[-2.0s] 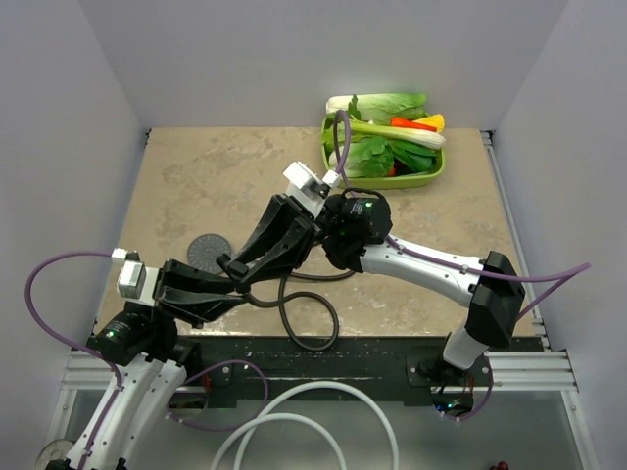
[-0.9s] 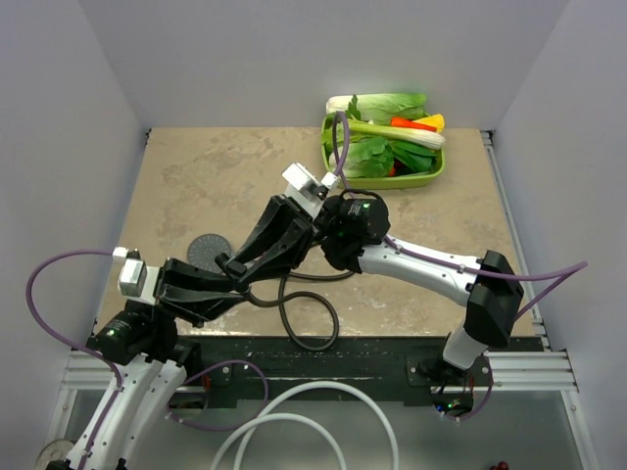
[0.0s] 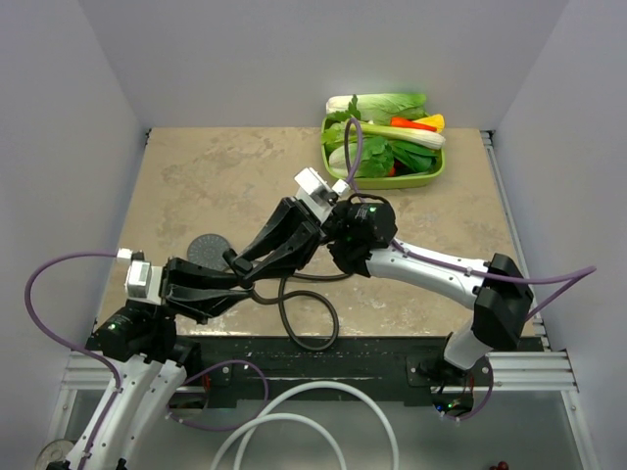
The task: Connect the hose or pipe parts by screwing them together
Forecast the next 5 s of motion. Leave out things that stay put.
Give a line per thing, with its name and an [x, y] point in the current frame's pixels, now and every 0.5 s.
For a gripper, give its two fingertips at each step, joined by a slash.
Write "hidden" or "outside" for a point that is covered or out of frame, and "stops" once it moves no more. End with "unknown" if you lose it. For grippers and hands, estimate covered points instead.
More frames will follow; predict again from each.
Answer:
black T-shaped pipe fitting: [238, 266] [239, 262] [239, 257] [240, 259] [242, 261] [243, 258] [244, 250] [246, 241] [247, 232] [249, 230] [252, 228]
robot's left gripper: [251, 279]/[250, 287] [252, 268]/[253, 276] [254, 267]/[255, 275] [252, 278]/[253, 286] [251, 273]/[252, 281] [253, 275]/[253, 284] [252, 269]/[253, 277] [251, 255]/[253, 262] [250, 247]/[253, 253] stops
robot's right gripper: [242, 277]/[234, 267] [241, 271]/[235, 260] [237, 266]/[232, 255] [240, 268]/[235, 257] [244, 272]/[238, 261] [243, 271]/[237, 260] [241, 265]/[236, 255] [241, 250]/[238, 239] [240, 241]/[239, 231] [237, 237]/[238, 226] [234, 237]/[238, 226]

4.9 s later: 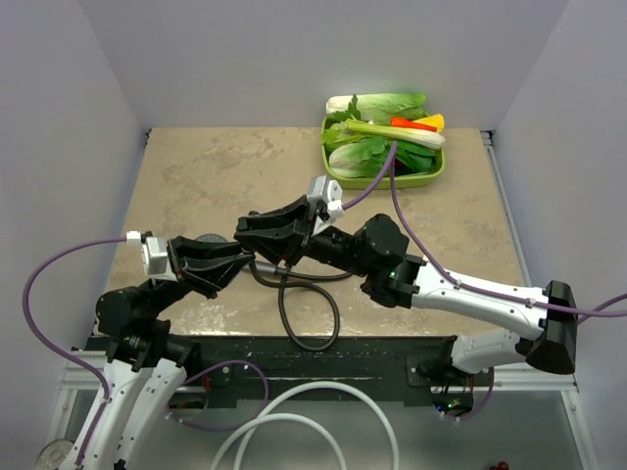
black T-shaped pipe fitting: [251, 228] [254, 228] [257, 229] [242, 263] [215, 320] [194, 320] [194, 320] [194, 320] [196, 319] [211, 313] [272, 303]
dark flexible shower hose: [304, 283] [304, 283] [305, 283] [304, 281] [302, 277] [305, 277] [297, 276] [291, 275] [292, 276] [293, 276] [299, 278]
robot's left gripper: [249, 243]/[252, 249] [249, 242]/[252, 248] [251, 243]/[253, 248] [251, 242]/[254, 248] [229, 216]/[234, 221] [238, 217]/[243, 220] [199, 198]/[205, 199] [190, 200]/[197, 201] [192, 204]/[199, 205] [191, 203]/[199, 204] [215, 211]/[222, 213]
robot's right gripper: [234, 236]/[238, 226] [234, 238]/[239, 228] [234, 238]/[241, 229] [237, 236]/[245, 229] [231, 304]/[231, 304] [270, 278]/[270, 278] [229, 335]/[238, 319] [207, 321]/[215, 303] [185, 320]/[192, 303] [208, 310]/[212, 303] [264, 298]/[269, 291]

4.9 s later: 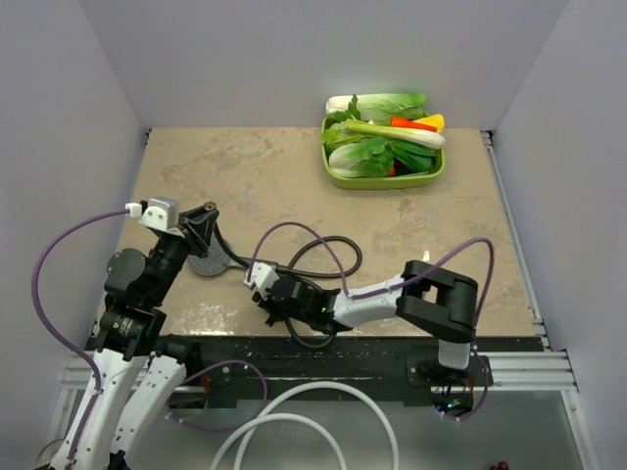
black T-shaped pipe fitting: [266, 307] [312, 270] [364, 261] [370, 263] [370, 264] [370, 265] [372, 266] [373, 266] [374, 266] [374, 266] [372, 261]
dark flexible shower hose: [298, 277] [310, 281] [312, 283] [314, 282] [320, 282] stops
robot's left gripper: [209, 207]/[216, 209] [253, 236]/[257, 241] [264, 259]/[266, 266] [267, 265]/[268, 272] [294, 288]/[294, 294] [323, 327]/[322, 332] [334, 313]/[334, 319] [331, 311]/[330, 320] [331, 309]/[330, 321] [332, 313]/[332, 322] [328, 307]/[327, 315]
robot's right gripper: [261, 302]/[265, 295] [308, 252]/[316, 247] [371, 248]/[379, 248] [366, 246]/[389, 247] [365, 253]/[384, 255] [374, 259]/[383, 260] [377, 259]/[389, 261] [374, 258]/[390, 261] [374, 258]/[389, 261] [373, 258]/[390, 262] [380, 260]/[383, 260]

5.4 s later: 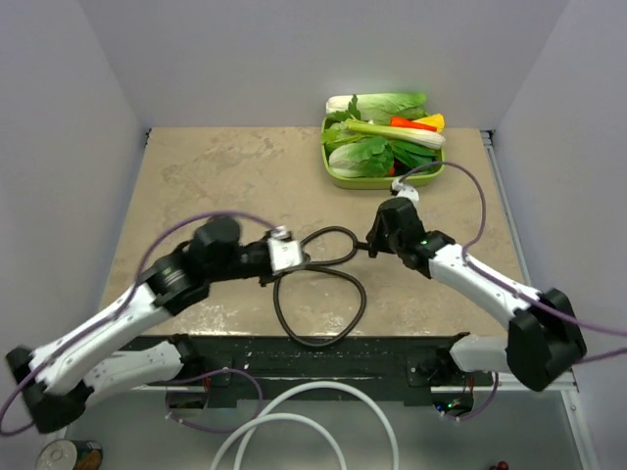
black T-shaped pipe fitting: [367, 247] [341, 199] [306, 218] [290, 238] [279, 259] [278, 263] [276, 263] [274, 260] stops
robot's left gripper: [305, 256]/[306, 266] [295, 286]/[296, 297] [289, 267]/[290, 279] [289, 268]/[289, 279] [288, 266]/[288, 277] [282, 261]/[283, 272] [283, 261]/[283, 273] [283, 260]/[284, 272] [285, 260]/[285, 271] [284, 256]/[285, 267] [285, 256]/[287, 266]
robot's right gripper: [370, 237]/[376, 238] [340, 182]/[344, 177] [287, 206]/[287, 196] [293, 231]/[288, 219] [270, 250]/[263, 241] [271, 259]/[264, 250] [269, 256]/[262, 247] [266, 253]/[259, 244] [271, 254]/[266, 244] [267, 246]/[262, 237] [268, 249]/[264, 240]

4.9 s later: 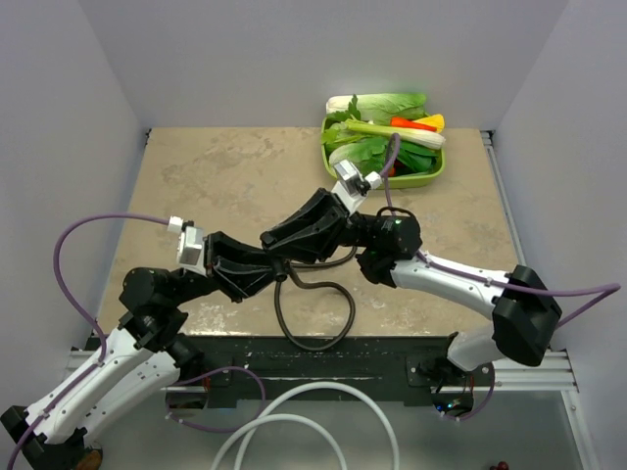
black T-shaped pipe fitting: [274, 256] [288, 268] [283, 266] [273, 265] [270, 262] [269, 260] [272, 261] [273, 261] [270, 259] [271, 258] [277, 255]
robot's left gripper: [285, 255]/[287, 265] [270, 247]/[271, 258] [283, 254]/[285, 265] [284, 261]/[285, 272] stops
robot's right gripper: [267, 249]/[262, 240] [278, 258]/[274, 248] [275, 258]/[268, 249] [257, 254]/[251, 246] [257, 252]/[252, 244] [259, 251]/[254, 243] [264, 251]/[259, 243] [265, 252]/[259, 243] [261, 250]/[256, 242] [263, 251]/[258, 243] [272, 248]/[267, 240]

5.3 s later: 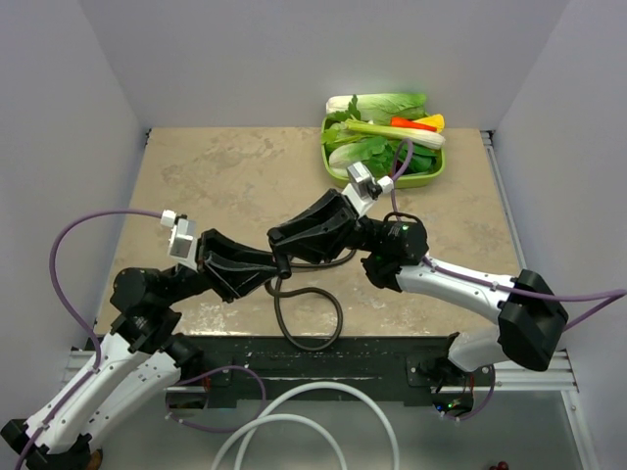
black T-shaped pipe fitting: [280, 253] [275, 240] [269, 229] [258, 226] [262, 226] [315, 220] [355, 234] [367, 275] stops
robot's left gripper: [280, 257]/[280, 267] [275, 243]/[276, 253] [265, 235]/[267, 244] [252, 231]/[254, 241] [266, 240]/[267, 251] [264, 251]/[265, 261] [261, 256]/[262, 266] [259, 258]/[260, 269] [257, 257]/[259, 268] [256, 257]/[257, 268] [251, 260]/[252, 271]
robot's right gripper: [273, 243]/[270, 234] [268, 227]/[265, 217] [265, 218]/[263, 209] [250, 210]/[248, 201] [243, 217]/[240, 207] [283, 154]/[288, 147] [372, 264]/[379, 263] [369, 265]/[376, 265] [360, 261]/[374, 262] [360, 262]/[373, 261] [367, 270]/[376, 269]

